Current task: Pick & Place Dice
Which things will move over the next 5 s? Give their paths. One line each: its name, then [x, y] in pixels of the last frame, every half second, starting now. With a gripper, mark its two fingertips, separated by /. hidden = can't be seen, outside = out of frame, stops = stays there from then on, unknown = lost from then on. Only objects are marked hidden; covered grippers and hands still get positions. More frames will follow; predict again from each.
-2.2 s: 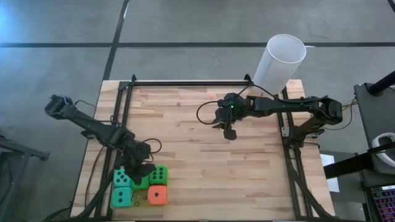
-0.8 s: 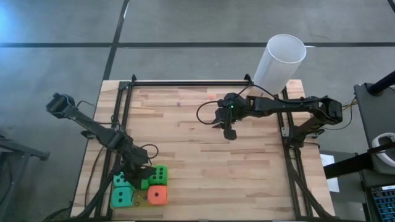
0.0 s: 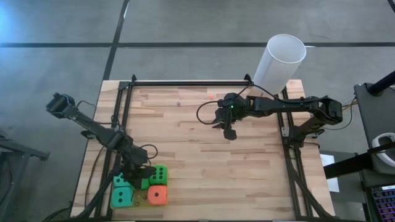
robot's left gripper: [136, 189]/[139, 189] [135, 189]/[140, 190] [137, 189]/[139, 190] [149, 183]/[149, 183] [169, 156]/[169, 156] [173, 136]/[174, 135] [171, 131]/[174, 130] [167, 120]/[175, 123] [166, 109]/[177, 115] [173, 104]/[182, 111] [173, 101]/[182, 108]

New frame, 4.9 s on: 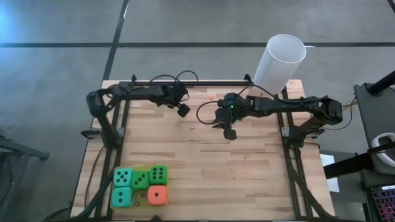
robot's left gripper: [174, 101]/[183, 108] [175, 100]/[183, 107] [176, 101]/[184, 108] [178, 104]/[182, 107] [179, 104]/[180, 105] [179, 105]/[180, 106] [175, 105]/[177, 106] [167, 116]/[168, 117] [161, 130]/[162, 132] [157, 152]/[157, 154] [152, 165]/[153, 167]
robot's right gripper: [213, 127]/[212, 125] [213, 128]/[212, 125] [213, 128]/[212, 125] [213, 128]/[212, 125] [213, 128]/[212, 125] [213, 128]/[212, 125] [213, 128]/[212, 125] [213, 127]/[212, 125] [213, 128]/[212, 125] [218, 140]/[217, 138] [219, 142]/[218, 139]

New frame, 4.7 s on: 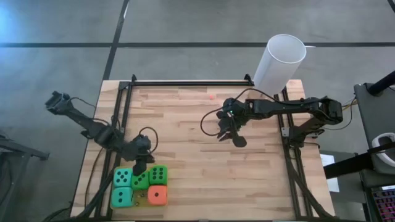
robot's left gripper: [154, 159]/[155, 161] [151, 169]/[151, 171] [149, 173]/[149, 175] [147, 178]/[147, 180] [146, 179]/[146, 181] [145, 181]/[145, 183] [142, 186]/[142, 189] [141, 188]/[140, 193] stops

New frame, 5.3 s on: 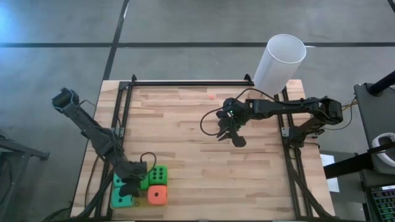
robot's left gripper: [140, 189]/[138, 198] [140, 190]/[140, 199] [141, 189]/[140, 198] [147, 177]/[146, 188] [159, 141]/[163, 151] [159, 124]/[166, 131] stops
robot's right gripper: [219, 141]/[218, 139] [219, 141]/[217, 138] [219, 141]/[218, 138] [219, 141]/[217, 138] [219, 141]/[217, 138] [219, 141]/[217, 138] [219, 141]/[217, 138] [213, 133]/[212, 131] [211, 112]/[211, 111] [210, 110]/[210, 106] [209, 100]/[211, 96]

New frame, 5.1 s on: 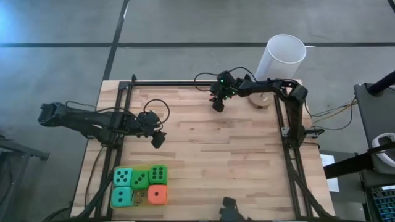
robot's right gripper: [209, 101]/[210, 97] [208, 101]/[209, 97] [210, 94]/[211, 91] [210, 92]/[211, 89] [210, 93]/[212, 90] [210, 95]/[213, 90] [210, 97]/[213, 93] [209, 96]/[212, 92] [210, 95]/[211, 93] [210, 94]/[211, 93] [209, 91]/[210, 90]

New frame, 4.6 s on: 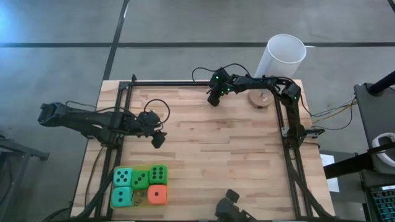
robot's left gripper: [161, 126]/[167, 134] [161, 126]/[167, 134] [169, 124]/[175, 131] [177, 121]/[181, 128] [180, 121]/[182, 126] [180, 120]/[182, 126] [180, 120]/[182, 126] [180, 121]/[182, 125] [181, 122]/[182, 125] stops
robot's right gripper: [210, 94]/[211, 93] [208, 91]/[209, 90] [197, 104]/[198, 102] [193, 123]/[192, 121] [189, 127]/[189, 125] [182, 127]/[181, 124] [181, 127]/[180, 124] stops

